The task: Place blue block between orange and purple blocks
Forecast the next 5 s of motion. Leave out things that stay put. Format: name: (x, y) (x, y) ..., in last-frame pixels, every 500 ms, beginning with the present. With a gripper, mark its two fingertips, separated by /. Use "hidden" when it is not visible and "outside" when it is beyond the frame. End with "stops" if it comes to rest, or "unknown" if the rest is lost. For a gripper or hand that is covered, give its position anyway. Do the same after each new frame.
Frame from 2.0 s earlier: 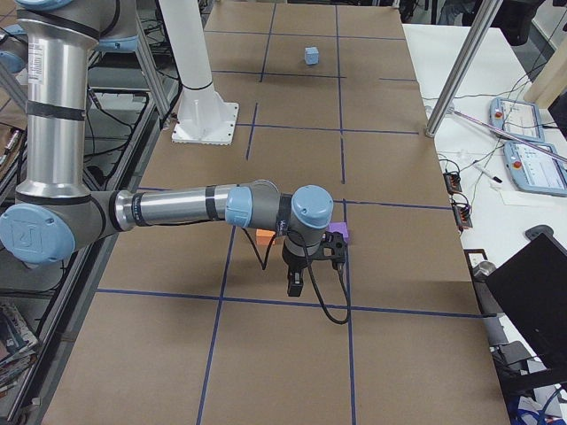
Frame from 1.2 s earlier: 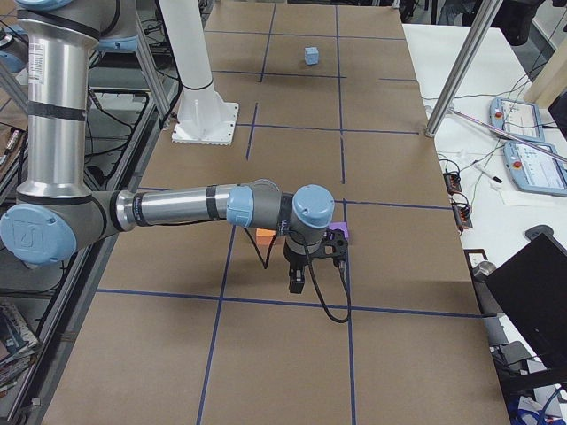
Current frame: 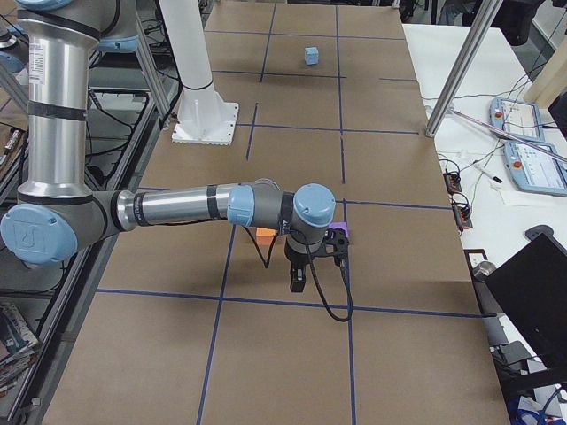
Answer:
light blue block: (311, 56) (311, 56) (311, 56) (311, 56) (311, 56) (314, 65) (318, 74) (320, 84) (314, 107) (310, 122) hidden
robot's left gripper: outside outside/(299, 4) (305, 21)/(307, 28) (311, 38)/(314, 47) (311, 47)/(314, 56) (308, 55)/(311, 64) (315, 66)/(317, 71) (317, 90)/(317, 96) (309, 119)/(308, 126) (309, 124)/(308, 132) (312, 120)/(310, 133)
robot's right gripper: (294, 257)/(294, 287) (294, 257)/(294, 287) (295, 257)/(296, 287) (297, 258)/(298, 288) (297, 258)/(299, 288) (297, 257)/(299, 288) (297, 257)/(299, 287) (296, 256)/(299, 286) (296, 253)/(299, 283) (296, 252)/(299, 281) (298, 240)/(303, 269)

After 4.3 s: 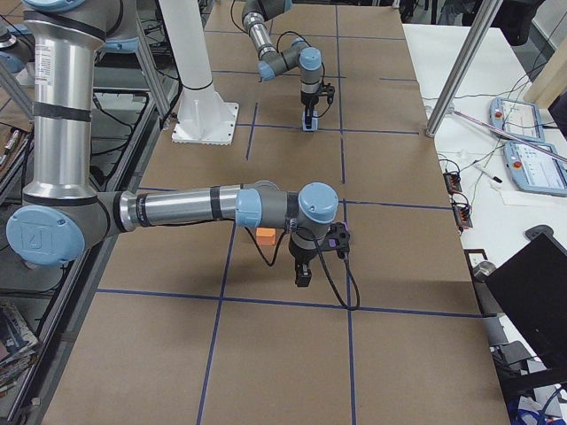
light blue block: (310, 122) hidden hidden hidden (311, 123) (311, 123) (311, 123) (311, 124) (310, 124) (313, 143) (308, 185)
robot's left gripper: (309, 123)/(308, 131) (309, 123)/(307, 134) (322, 106)/(320, 117) (319, 66)/(319, 74) (312, 38)/(309, 45) (308, 30)/(305, 38) stops
robot's right gripper: (296, 253)/(299, 282) (296, 248)/(300, 277) (308, 213)/(313, 240) (322, 159)/(324, 182) (318, 117)/(317, 134) (317, 107)/(316, 122) (317, 111)/(317, 126) (313, 118)/(313, 131) (314, 122)/(315, 130) (316, 139)/(316, 149) (314, 185)/(314, 197)

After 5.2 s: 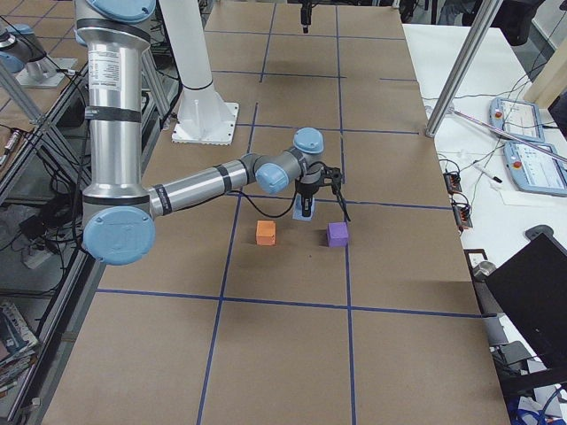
light blue block: (304, 208) (304, 216) (304, 224) (304, 231) stops
robot's left gripper: (308, 29)/(305, 37) (308, 29)/(305, 37) (308, 29)/(305, 37) (308, 30)/(305, 37) (308, 30)/(305, 37) (308, 29)/(305, 37) (307, 29)/(305, 36) (308, 29)/(306, 37) (311, 23)/(306, 32) outside/(306, 5) outside
robot's right gripper: (308, 202)/(307, 215) (300, 224)/(299, 236) (306, 226)/(305, 238) (307, 228)/(307, 240) (307, 227)/(307, 239) (307, 227)/(307, 239) (308, 217)/(308, 237) (308, 207)/(308, 229) (302, 218)/(302, 244) (283, 244)/(283, 274) (282, 247)/(283, 278)

